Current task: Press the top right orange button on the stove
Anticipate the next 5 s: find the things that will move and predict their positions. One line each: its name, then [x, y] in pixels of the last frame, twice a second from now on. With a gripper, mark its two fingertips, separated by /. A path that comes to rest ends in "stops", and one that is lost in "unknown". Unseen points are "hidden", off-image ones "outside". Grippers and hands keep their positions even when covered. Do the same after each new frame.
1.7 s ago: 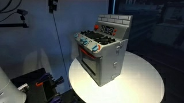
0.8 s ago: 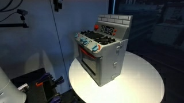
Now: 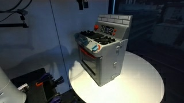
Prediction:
black robot gripper: [81, 10]/[86, 8] [92, 14]/[98, 13] [101, 17]/[108, 17] [101, 17]/[107, 18] [101, 19]/[108, 20] [105, 23]/[112, 25] [109, 27]/[116, 30] [111, 27]/[119, 31] [112, 29]/[120, 32] [113, 30]/[121, 34] [113, 30]/[122, 34]

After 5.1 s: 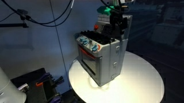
black robot gripper: [114, 30]/[122, 34] [114, 30]/[122, 35] [114, 30]/[122, 35] [114, 31]/[122, 35] [114, 31]/[122, 35] [114, 30]/[122, 35] [113, 30]/[121, 34] [110, 28]/[118, 32] [105, 27]/[113, 30] [100, 25]/[108, 28] [96, 22]/[103, 24]

